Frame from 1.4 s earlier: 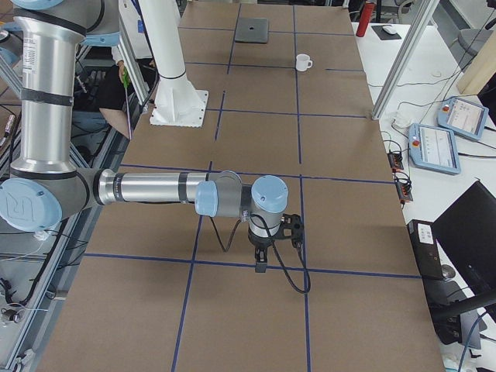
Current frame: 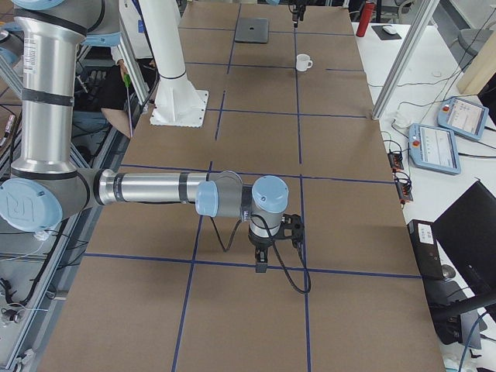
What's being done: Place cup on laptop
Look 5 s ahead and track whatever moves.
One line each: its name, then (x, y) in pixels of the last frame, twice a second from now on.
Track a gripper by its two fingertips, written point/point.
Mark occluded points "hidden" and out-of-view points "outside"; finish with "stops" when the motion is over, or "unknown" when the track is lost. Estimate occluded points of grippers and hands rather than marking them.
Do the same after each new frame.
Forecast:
white mug: (303, 63) (303, 63) (303, 63) (303, 63) (303, 62) (302, 61) (294, 46) (284, 28) (274, 13) (263, 14) (254, 16)
right gripper: (295, 28)/(295, 25) (306, 44)/(306, 40) (316, 59)/(316, 55) (312, 68)/(312, 65) (309, 70)/(309, 66) (309, 68)/(309, 66) (300, 53)/(300, 51) (290, 36)/(290, 34) (280, 20)/(280, 19) (269, 22)/(269, 20) (261, 23)/(261, 21)

